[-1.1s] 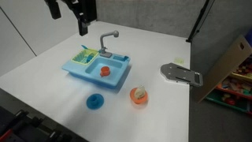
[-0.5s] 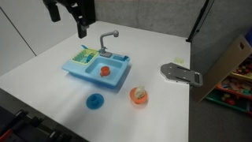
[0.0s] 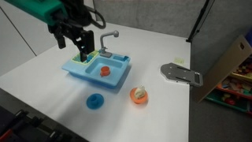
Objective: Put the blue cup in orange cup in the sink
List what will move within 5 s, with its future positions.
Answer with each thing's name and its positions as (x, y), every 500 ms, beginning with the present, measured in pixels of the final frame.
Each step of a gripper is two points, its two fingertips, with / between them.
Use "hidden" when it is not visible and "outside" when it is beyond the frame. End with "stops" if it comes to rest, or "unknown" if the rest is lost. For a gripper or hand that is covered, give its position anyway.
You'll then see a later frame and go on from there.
small blue cup: (94, 100) (94, 100) (94, 100) (94, 100) (94, 100) (94, 100) (94, 100) (93, 97) (91, 86) (92, 76) (97, 71)
gripper: (82, 61)/(63, 49) (86, 79)/(70, 70) (88, 92)/(75, 84) (95, 94)/(83, 87) (97, 98)/(86, 91) (99, 102)/(88, 95) (98, 104)/(89, 99) (97, 101)/(91, 99) (91, 90)/(86, 87) (95, 73)/(90, 71) (100, 65)/(95, 62)

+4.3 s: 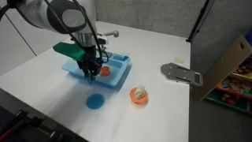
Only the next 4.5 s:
small blue cup: (90, 78) (95, 73) (99, 68) (102, 66) (104, 67) (105, 68) stops
gripper: (93, 81)/(87, 78) (98, 67)/(93, 65) (102, 65)/(98, 62) (105, 66)/(101, 64) (106, 68)/(102, 66) (107, 69)/(101, 66) (108, 64)/(98, 59) (104, 57)/(92, 51) (91, 46)/(77, 40) (74, 19)/(58, 15)

